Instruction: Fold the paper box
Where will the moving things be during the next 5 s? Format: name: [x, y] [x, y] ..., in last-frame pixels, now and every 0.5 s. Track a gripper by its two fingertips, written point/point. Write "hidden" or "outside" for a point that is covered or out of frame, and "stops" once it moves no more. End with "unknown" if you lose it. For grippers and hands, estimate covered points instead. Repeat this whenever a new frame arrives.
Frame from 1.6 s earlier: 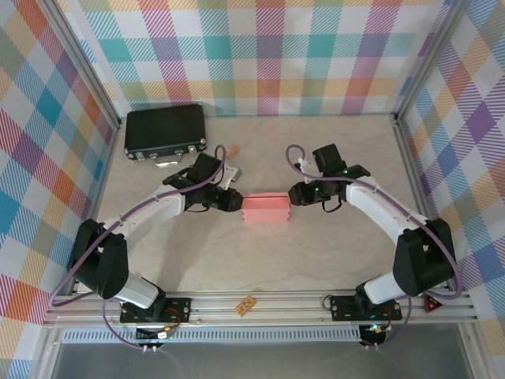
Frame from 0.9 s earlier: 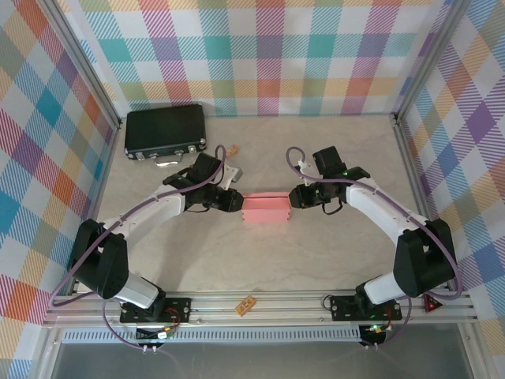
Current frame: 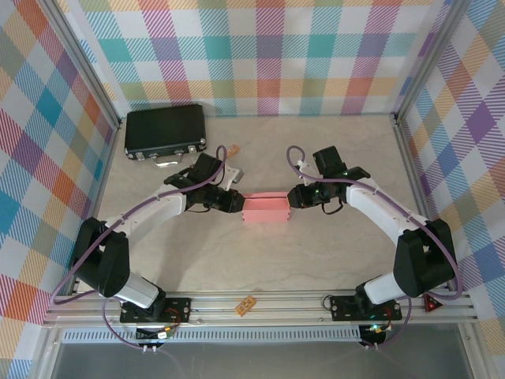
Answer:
robot's left gripper: [239, 204]/[242, 205] [239, 205]/[243, 206] [240, 205]/[243, 206] [240, 206]/[243, 207] [239, 207]/[242, 208] [236, 205]/[244, 207] [234, 197]/[244, 200] [234, 188]/[247, 188] [236, 192]/[248, 192] [238, 196]/[249, 196] [238, 201]/[248, 200]
robot's right gripper: [289, 202]/[293, 201] [288, 203]/[292, 202] [288, 203]/[291, 203] [289, 204]/[291, 204] [289, 207]/[292, 206] [289, 204]/[295, 203] [290, 199]/[298, 197] [288, 186]/[298, 186] [286, 190]/[295, 190] [285, 192]/[293, 192] [285, 199]/[292, 199]

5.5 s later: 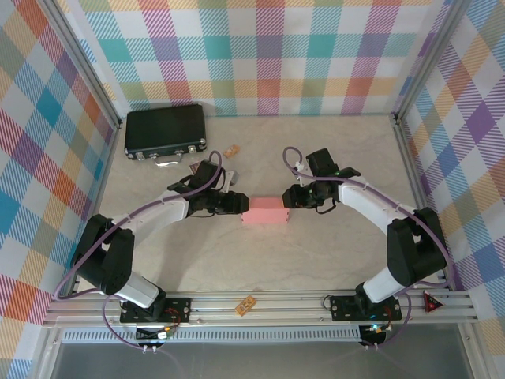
pink paper box: [265, 210] [265, 210] [266, 210] [267, 209] [267, 209] [267, 206] [267, 204] [271, 194] [271, 186] [271, 189] [271, 192]
robot's left gripper: [237, 207]/[247, 206] [237, 207]/[247, 207] [240, 204]/[249, 204] [242, 203]/[250, 204] [242, 204]/[250, 204] [242, 204]/[250, 204] [239, 200]/[250, 201] [222, 198]/[236, 201] [214, 200]/[229, 201] [211, 200]/[226, 202] [210, 200]/[225, 202]
robot's right gripper: [284, 204]/[292, 204] [284, 205]/[291, 205] [285, 206]/[295, 205] [283, 198]/[296, 191] [271, 212]/[277, 195] [271, 218]/[274, 202] [272, 209]/[274, 198] [278, 200]/[281, 188] [275, 194]/[277, 183] [272, 203]/[274, 186] [272, 214]/[276, 189]

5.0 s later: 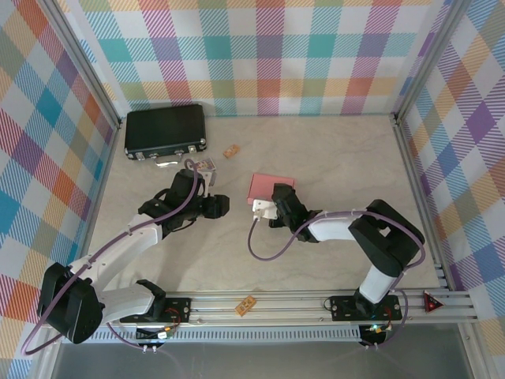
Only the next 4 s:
robot's left gripper: [210, 200]/[225, 202] [209, 200]/[225, 202] [185, 195]/[211, 196] [153, 193]/[183, 192] [158, 198]/[186, 197] [165, 186]/[192, 187] [167, 188]/[193, 189] [159, 186]/[186, 184] [159, 187]/[186, 184]
robot's right gripper: [272, 213]/[275, 190] [274, 224]/[278, 198] [288, 202]/[306, 181] [327, 184]/[355, 178] [338, 193]/[365, 195] [332, 183]/[358, 182] [328, 186]/[354, 184] [331, 181]/[357, 180] [331, 181]/[357, 180]

